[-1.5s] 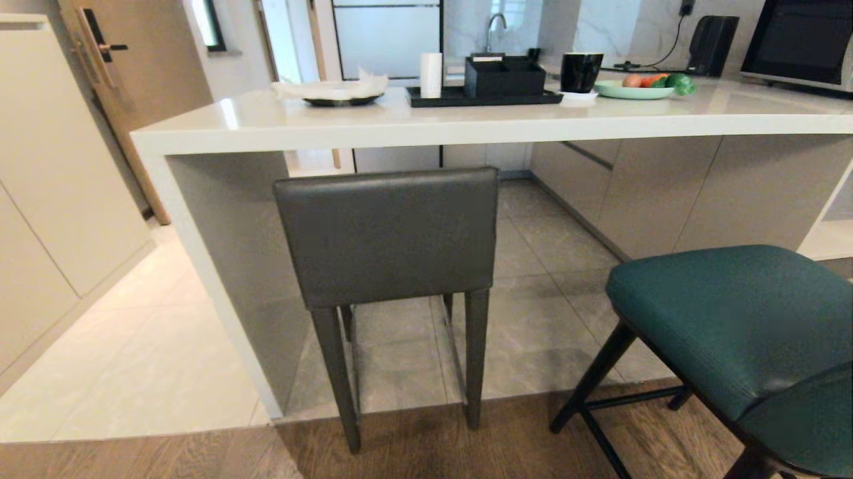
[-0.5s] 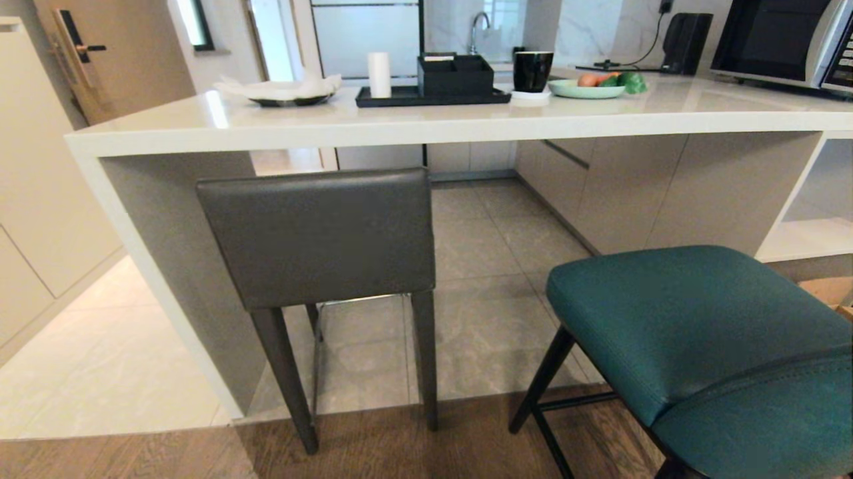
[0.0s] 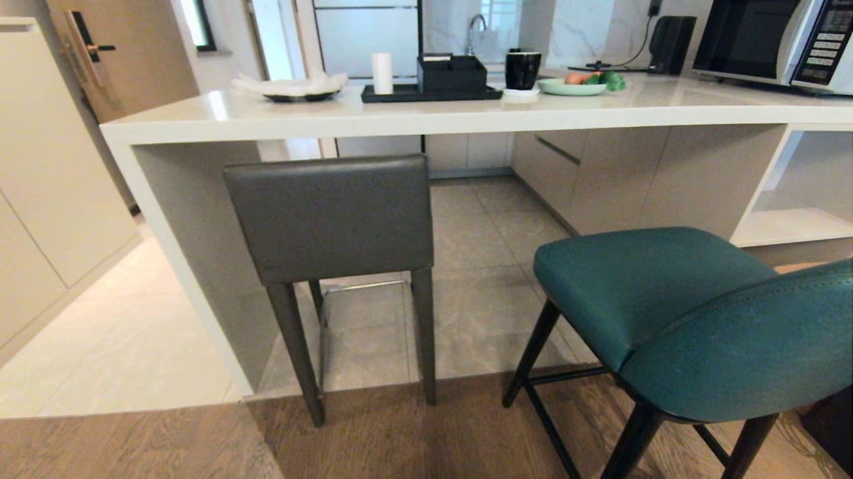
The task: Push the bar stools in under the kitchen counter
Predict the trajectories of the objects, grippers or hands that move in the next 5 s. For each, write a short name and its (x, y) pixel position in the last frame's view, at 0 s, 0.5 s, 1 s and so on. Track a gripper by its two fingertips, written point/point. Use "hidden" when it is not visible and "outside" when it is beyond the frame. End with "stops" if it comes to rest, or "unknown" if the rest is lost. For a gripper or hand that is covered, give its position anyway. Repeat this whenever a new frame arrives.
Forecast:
teal bar stool: (680, 357) (663, 354) (647, 352) (615, 349) (562, 349) (495, 349) (438, 346) (430, 348) (429, 349) (429, 349) (442, 341)
robot's left gripper: outside outside outside outside outside outside outside outside (23, 402)/(26, 402) (190, 281)/(192, 280) (278, 275)/(280, 275)
robot's right gripper: outside outside outside outside outside outside outside outside outside (675, 239)/(676, 239) (595, 233)/(596, 233)

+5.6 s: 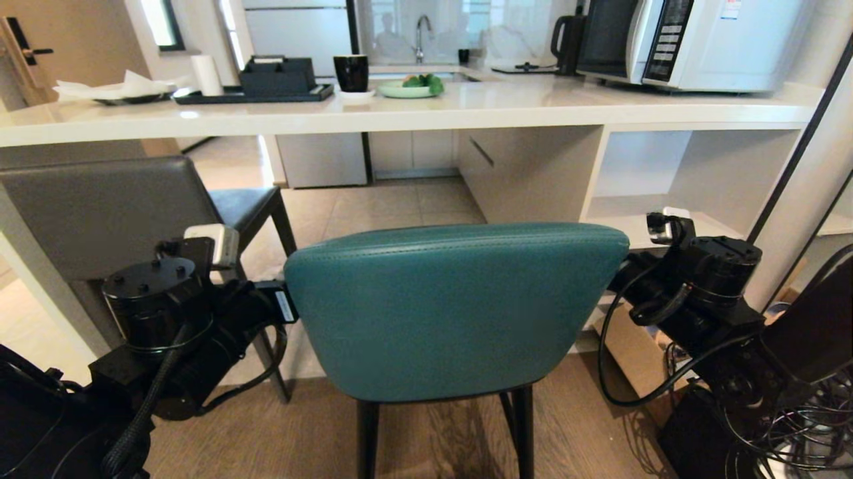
teal bar stool: (450, 329) (446, 322) (450, 322) (459, 322) (460, 322) (460, 322) (457, 320) (448, 310) (440, 303) (442, 300) (444, 296)
robot's left gripper: (318, 271)/(320, 271) (318, 253)/(320, 253) (323, 261)/(325, 261) (321, 257)/(323, 257) (307, 246)/(309, 246) (306, 249)/(308, 248) (310, 247)/(312, 247) (319, 249)/(321, 249) (330, 253)/(332, 253) (343, 261)/(345, 261) (332, 248)/(334, 248)
robot's right gripper: (571, 235)/(572, 235) (567, 234)/(568, 234) (553, 226)/(554, 226) (570, 225)/(572, 225) (642, 204)/(643, 205) (620, 245)/(621, 245) (593, 238)/(594, 238) (573, 230)/(574, 230) (560, 220)/(561, 220) (556, 213)/(556, 213) (557, 223)/(558, 223)

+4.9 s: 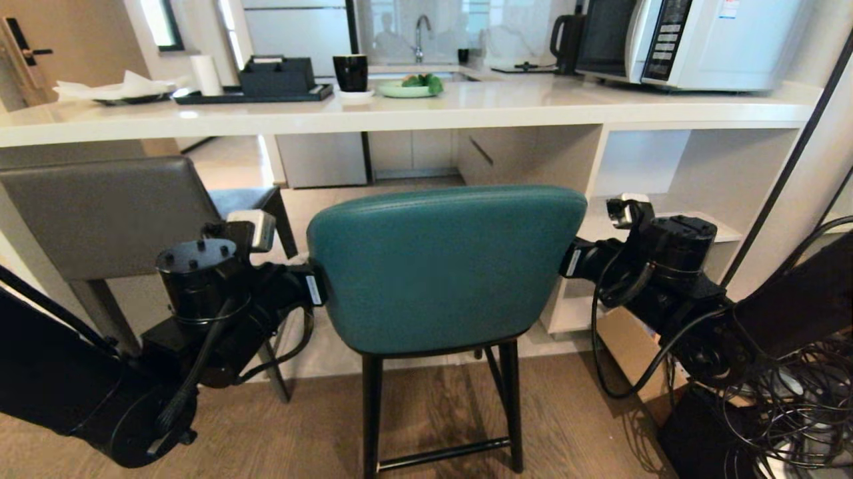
teal bar stool: (444, 297) (448, 295) (453, 293) (457, 291) (453, 284) (455, 287) (454, 283) stops
robot's left gripper: (335, 252)/(337, 252) (320, 242)/(322, 242) (332, 240)/(334, 240) (346, 231)/(348, 231) (331, 219)/(333, 219) (343, 232)/(345, 232) (341, 210)/(343, 210) (337, 205)/(339, 205) (310, 228)/(312, 228) (315, 238)/(317, 238) (330, 236)/(332, 236)

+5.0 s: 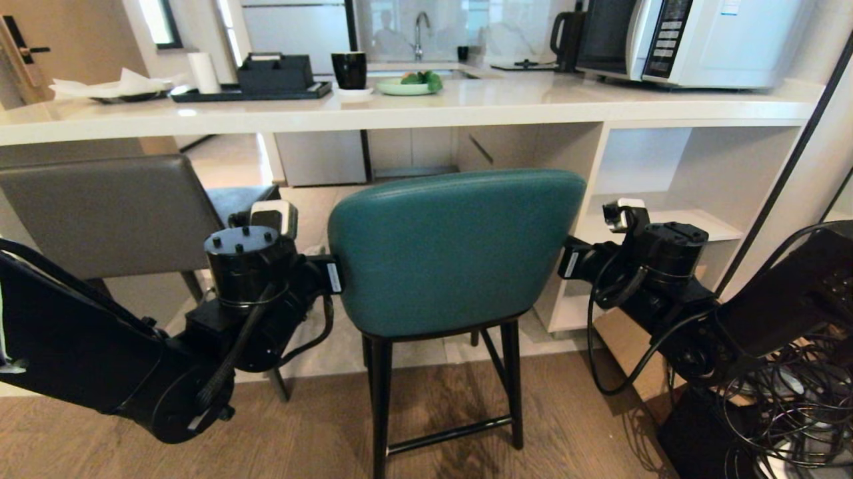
robot's left gripper: (330, 236)/(332, 236) (338, 241)/(340, 241) (329, 241)/(331, 240) (326, 241)/(328, 241) (323, 240)/(325, 240) (321, 239)/(323, 239) (321, 239)/(323, 238) (296, 237)/(299, 237) (197, 270)/(200, 270) outside/(2, 326) outside
robot's right gripper: (561, 223)/(562, 223) (559, 228)/(560, 228) (560, 230)/(561, 230) (560, 230)/(561, 230) (561, 233)/(562, 233) (562, 236)/(563, 236) (563, 238)/(564, 238) (584, 229)/(585, 228) (685, 253)/(687, 253) outside outside

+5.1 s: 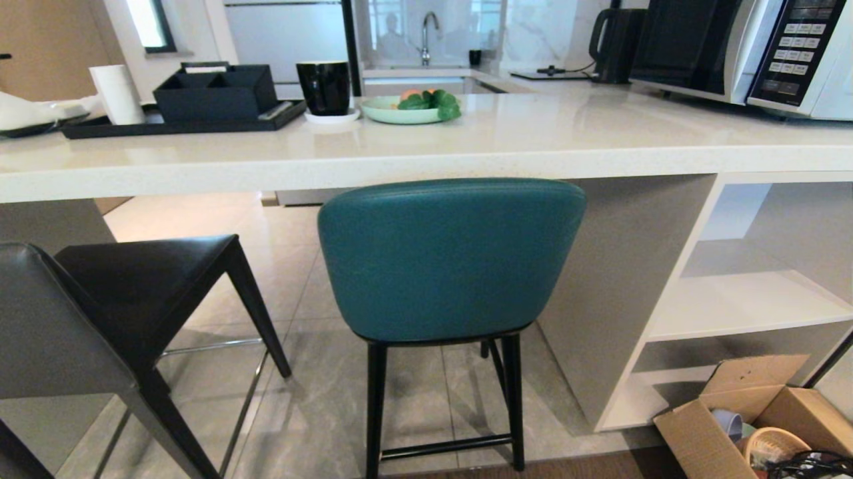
teal bar stool: (448, 289) (448, 289) (448, 289) (445, 270) (444, 263) (444, 263) (472, 263) (519, 264) (553, 266) (550, 285) (547, 304)

